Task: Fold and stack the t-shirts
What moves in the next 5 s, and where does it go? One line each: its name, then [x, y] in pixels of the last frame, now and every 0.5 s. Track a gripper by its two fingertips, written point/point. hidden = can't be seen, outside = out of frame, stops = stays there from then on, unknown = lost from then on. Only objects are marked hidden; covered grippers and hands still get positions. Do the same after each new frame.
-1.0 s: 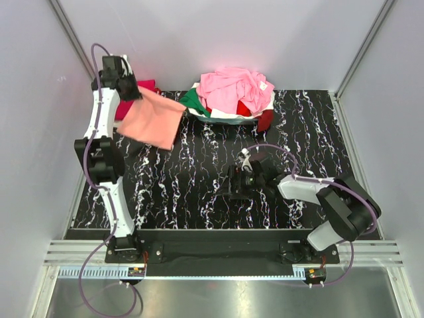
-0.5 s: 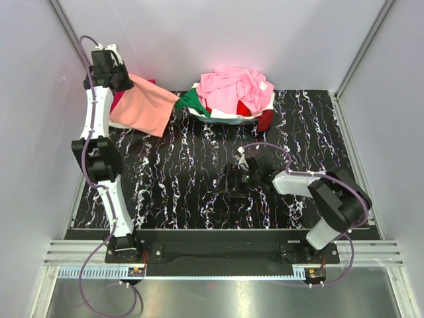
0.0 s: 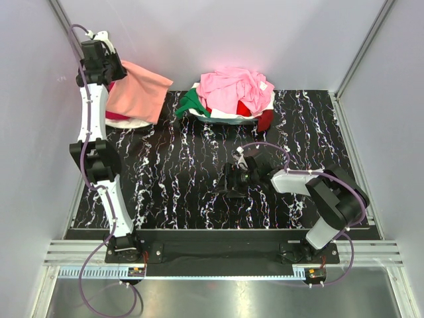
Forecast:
folded salmon t-shirt: [136, 92] [135, 90] [133, 87] [130, 76] [133, 87] [127, 94] stops
robot's left gripper: [123, 70]/[123, 70] [120, 69]/[120, 69] [118, 66]/[118, 66] [113, 55]/[113, 55] [120, 68]/[120, 68] [90, 90]/[105, 80] [84, 76]/[102, 65] [93, 82]/[105, 67] [109, 119]/[116, 102] [125, 137]/[128, 124] [130, 128]/[132, 119]

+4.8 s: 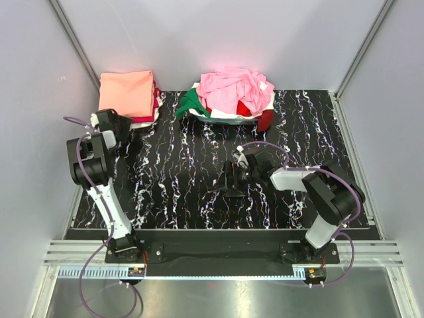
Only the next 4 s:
folded salmon t-shirt: [127, 95] [127, 95] [125, 101] stops
folded crimson t-shirt: [131, 103] [131, 103] [129, 109] stops
folded white t-shirt: [131, 109] [131, 109] [130, 116] stops
robot's left gripper: [128, 132]/[131, 121] [131, 123]/[131, 123] [127, 129]/[127, 129] [114, 125]/[117, 116] [126, 79]/[129, 73] [134, 83]/[138, 71] [120, 74]/[127, 59] [126, 141]/[145, 132] [126, 170]/[147, 164]

